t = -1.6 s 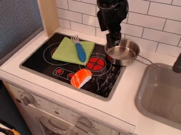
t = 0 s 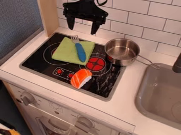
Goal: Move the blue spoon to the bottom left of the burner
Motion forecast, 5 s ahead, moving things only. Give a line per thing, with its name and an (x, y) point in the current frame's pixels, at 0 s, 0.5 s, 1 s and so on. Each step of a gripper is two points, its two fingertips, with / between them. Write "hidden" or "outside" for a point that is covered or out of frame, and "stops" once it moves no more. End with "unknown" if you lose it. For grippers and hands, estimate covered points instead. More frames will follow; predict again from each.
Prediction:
blue-handled fork: (79, 49) (79, 49) (79, 49) (79, 49) (80, 50) (81, 50) (81, 50) (79, 40) (61, 24) (34, 39) (27, 58)
black robot gripper: (71, 30)/(93, 34) (71, 41)/(91, 45) (69, 47)/(89, 51) (68, 51)/(87, 54) (72, 54)/(87, 57) (75, 57)/(86, 59) (75, 56)/(87, 58) (73, 46)/(85, 48) (55, 31)/(68, 32) (29, 47)/(44, 46) (21, 67)/(36, 67)

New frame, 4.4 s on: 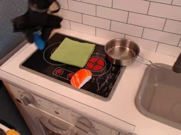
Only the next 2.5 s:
blue-handled fork: (36, 35) (28, 54) (31, 63) (32, 67) stops
black robot gripper: (31, 43)/(45, 41) (23, 63)/(37, 63) (29, 72)/(42, 69) (31, 77)/(46, 71) (34, 70)/(53, 64) (38, 63)/(60, 57)

